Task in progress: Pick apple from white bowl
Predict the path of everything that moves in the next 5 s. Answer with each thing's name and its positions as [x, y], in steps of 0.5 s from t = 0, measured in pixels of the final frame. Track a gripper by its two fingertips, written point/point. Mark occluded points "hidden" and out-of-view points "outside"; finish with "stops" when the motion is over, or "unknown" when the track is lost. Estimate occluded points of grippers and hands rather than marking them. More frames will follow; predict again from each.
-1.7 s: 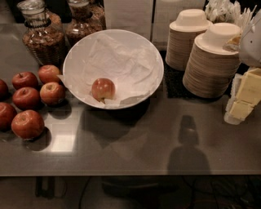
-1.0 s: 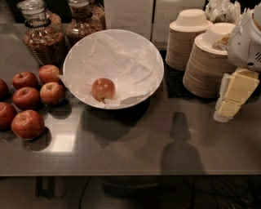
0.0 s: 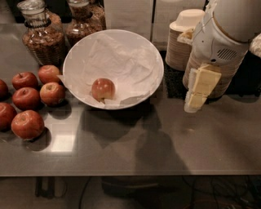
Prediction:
robot gripper: [191, 111]/[178, 39] [167, 98]/[139, 21] [151, 89]/[114, 13] [149, 87]/[112, 16] [146, 83]/[108, 15] [143, 79]/[103, 13] [138, 74]/[96, 12] [141, 72]/[97, 10] [143, 69]/[97, 4] [143, 68]/[95, 5] [141, 77]/[94, 21]

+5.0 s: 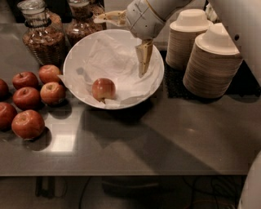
robot gripper: [141, 77]/[94, 21] [141, 87]/[98, 38] [140, 87]/[96, 39] [136, 84]/[89, 30] [131, 85]/[81, 28] [127, 87]/[77, 34] [126, 93]/[78, 47] [127, 98]/[81, 59] [127, 98]/[87, 65] [124, 98]/[92, 71] [121, 98]/[98, 76]

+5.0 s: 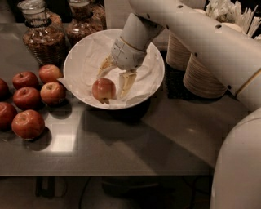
red apple: [104, 90] [105, 91] [105, 91] [109, 90] [120, 83] [123, 79] [102, 83] [108, 85] [116, 88] [118, 90] [111, 89]
robot gripper: [121, 98]/[98, 76] [120, 97]/[101, 79] [119, 97]/[102, 80] [123, 94]/[105, 77] [130, 80]/[120, 70] [137, 65]/[134, 63] [138, 62]/[135, 58] [138, 62]/[135, 59] [137, 71]/[130, 58] [140, 82]/[124, 49] [152, 87]/[122, 30]

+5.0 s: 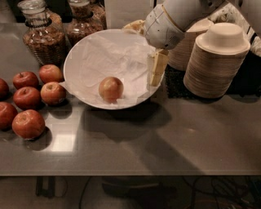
red apple: [111, 89] [114, 90] [116, 91] [117, 92] [117, 91] [117, 91] [116, 91] [116, 91] [116, 91] [111, 88] [106, 85]
robot gripper: [152, 87]/[122, 30] [145, 82]/[116, 27] [138, 78]/[110, 24] [139, 83]/[111, 31] [137, 87]/[113, 36] [136, 91]/[108, 42] [131, 95]/[103, 46] [127, 98]/[101, 48] [127, 98]/[100, 49] [118, 95]/[102, 62] [113, 91]/[102, 68]

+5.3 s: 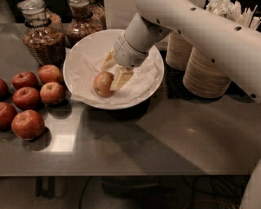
robot gripper: [112, 90]/[102, 69] [113, 87]/[105, 70] [116, 77]/[113, 74] [127, 66]/[124, 63] [133, 61]/[130, 57] [131, 67]/[127, 57] [133, 81]/[127, 52] [138, 96]/[126, 36] [137, 98]/[126, 34] [128, 83]/[122, 26] [126, 79]/[122, 25]

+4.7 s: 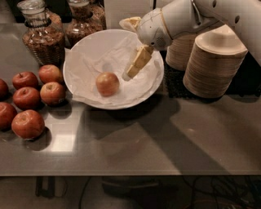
robot gripper: [126, 78]/[120, 24] [126, 79]/[123, 25] [128, 88]/[126, 38] [129, 96]/[125, 47] [123, 91]/[115, 38] [121, 94]/[113, 41] [119, 96]/[112, 44] [119, 97]/[112, 47] [119, 99]/[112, 50] [118, 100]/[111, 53] [115, 100]/[110, 57]

